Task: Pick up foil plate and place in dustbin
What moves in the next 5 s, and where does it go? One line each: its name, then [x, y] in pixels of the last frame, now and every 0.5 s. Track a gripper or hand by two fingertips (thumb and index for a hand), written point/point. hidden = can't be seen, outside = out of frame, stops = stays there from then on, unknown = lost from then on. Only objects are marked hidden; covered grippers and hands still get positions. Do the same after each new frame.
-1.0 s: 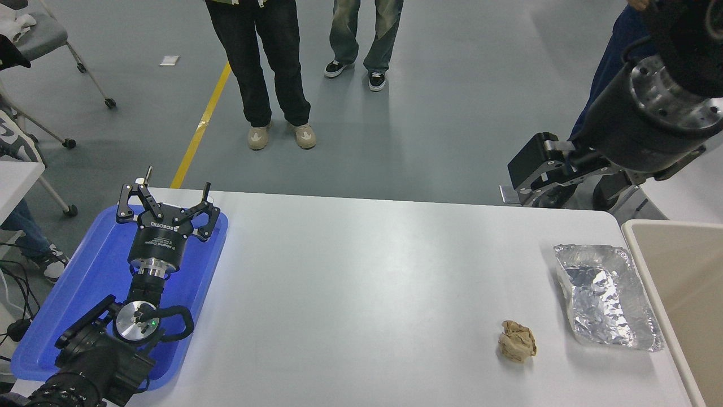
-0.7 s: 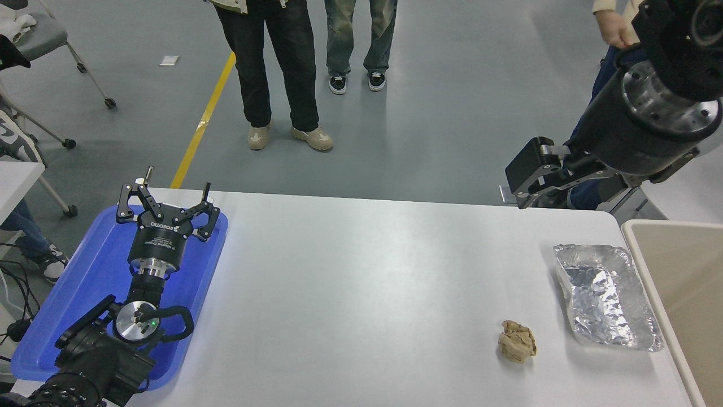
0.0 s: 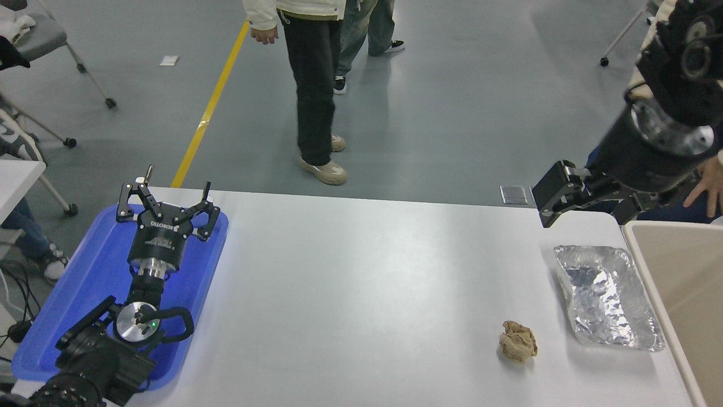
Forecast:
aluminum foil plate: [607, 296] [607, 296] [607, 296] [607, 296] [604, 296] [598, 292] [608, 262] [641, 203] [664, 167] [687, 171] [719, 196]
human hand on the left: [277, 37]/[271, 44] [403, 75]/[395, 82] [528, 29]/[516, 36] [515, 33]/[507, 37] outside outside outside outside outside outside outside
human hand on the right: [685, 205]/[711, 216] [606, 192]/[593, 195] [706, 187]/[695, 187] outside outside outside outside outside outside outside outside
robot's right gripper: [550, 220]/[619, 217] [630, 260]/[689, 257] [647, 291]/[702, 289] [624, 297]/[674, 297] [626, 304]/[643, 305] [626, 305]/[626, 305] [641, 269]/[641, 269] [692, 202]/[692, 202] outside outside outside

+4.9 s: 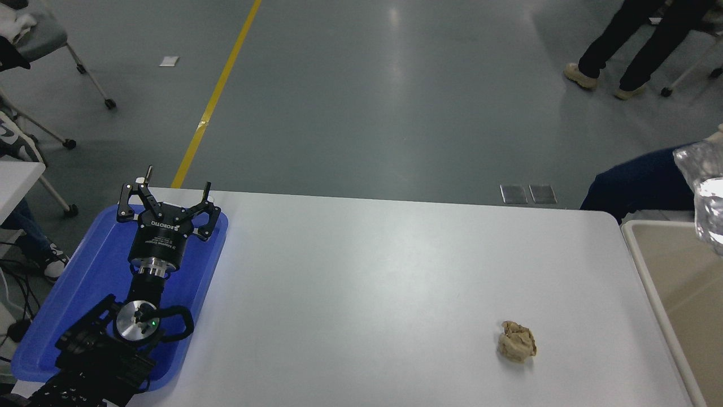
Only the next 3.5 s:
aluminum foil plate: [719, 196] hidden [721, 311] [708, 336] hidden hidden hidden hidden
robot's right gripper: outside outside outside outside [707, 300]/outside [650, 267]/[707, 276] [573, 226]/[631, 229] [493, 215]/[558, 213]

